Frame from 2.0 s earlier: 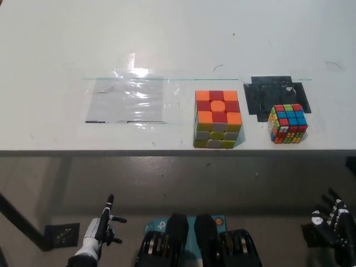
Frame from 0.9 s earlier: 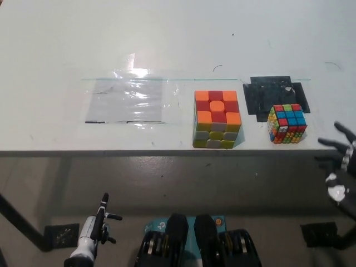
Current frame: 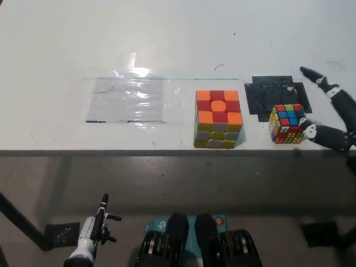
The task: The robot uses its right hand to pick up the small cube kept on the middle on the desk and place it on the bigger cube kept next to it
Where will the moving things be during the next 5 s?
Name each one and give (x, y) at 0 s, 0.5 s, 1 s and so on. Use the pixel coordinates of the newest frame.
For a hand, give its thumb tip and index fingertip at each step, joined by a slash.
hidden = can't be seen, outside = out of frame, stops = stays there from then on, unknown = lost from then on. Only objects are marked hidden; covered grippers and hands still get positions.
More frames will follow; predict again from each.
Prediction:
small Rubik's cube: (288, 123) (288, 123) (288, 123) (287, 124) (286, 124) (288, 120) (287, 124) (290, 126) (300, 126) hidden hidden
left robot hand: (121, 219)/(106, 194) (121, 216)/(106, 191) (121, 215)/(106, 191) (121, 208)/(105, 183) (122, 201)/(106, 176) (122, 198)/(106, 174) (122, 197)/(106, 172) (122, 196)/(106, 171) stops
right robot hand: (301, 120)/(300, 68) (265, 121)/(265, 82) (271, 117)/(269, 79) (276, 119)/(269, 82) (271, 127)/(266, 95) (277, 124)/(274, 92) (277, 122)/(274, 91) (273, 121)/(272, 96) (279, 120)/(287, 108) (284, 117)/(294, 102) (281, 116)/(292, 101)

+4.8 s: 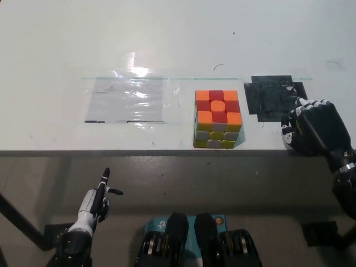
left robot hand: (122, 194)/(108, 169) (122, 196)/(108, 171) (122, 203)/(107, 178) (121, 210)/(107, 184) (119, 220)/(106, 194) (119, 223)/(105, 197) (119, 224)/(106, 198) (120, 223)/(106, 198) (120, 223)/(107, 197) stops
right robot hand: (284, 117)/(294, 102) (278, 116)/(288, 100) (260, 95)/(263, 81) (240, 80)/(238, 68) (210, 86)/(206, 71) (189, 88)/(188, 77) (186, 88)/(182, 76) (184, 92)/(184, 85) (182, 100)/(176, 81) (182, 110)/(168, 72) (186, 125)/(169, 65)

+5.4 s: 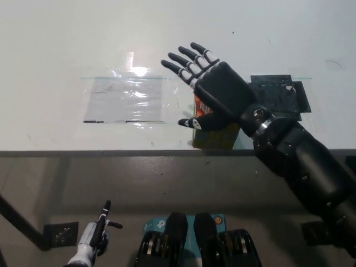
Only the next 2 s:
right robot hand: (179, 122)/(162, 62) (153, 117)/(139, 41) (221, 195)/(233, 113) (297, 230)/(328, 177) (301, 239)/(329, 209)

